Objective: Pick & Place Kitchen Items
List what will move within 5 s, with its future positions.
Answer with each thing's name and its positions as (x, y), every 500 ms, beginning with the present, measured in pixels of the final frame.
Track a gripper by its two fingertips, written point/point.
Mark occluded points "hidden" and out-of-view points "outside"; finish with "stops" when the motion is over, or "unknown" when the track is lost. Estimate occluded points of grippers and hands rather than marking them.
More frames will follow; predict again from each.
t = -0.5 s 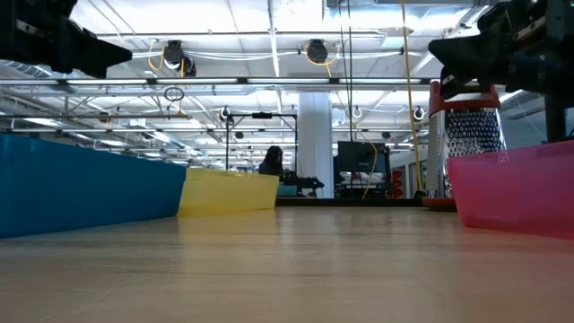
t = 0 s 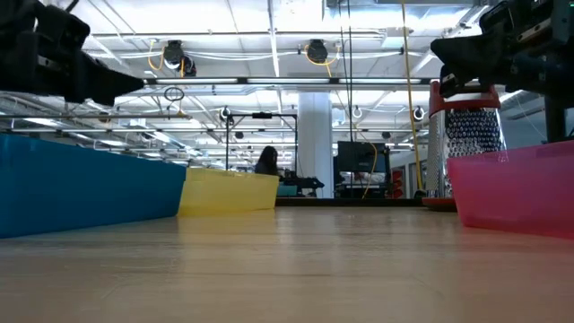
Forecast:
robot's left gripper: (145, 82)/(143, 81) (147, 96)/(145, 95) stops

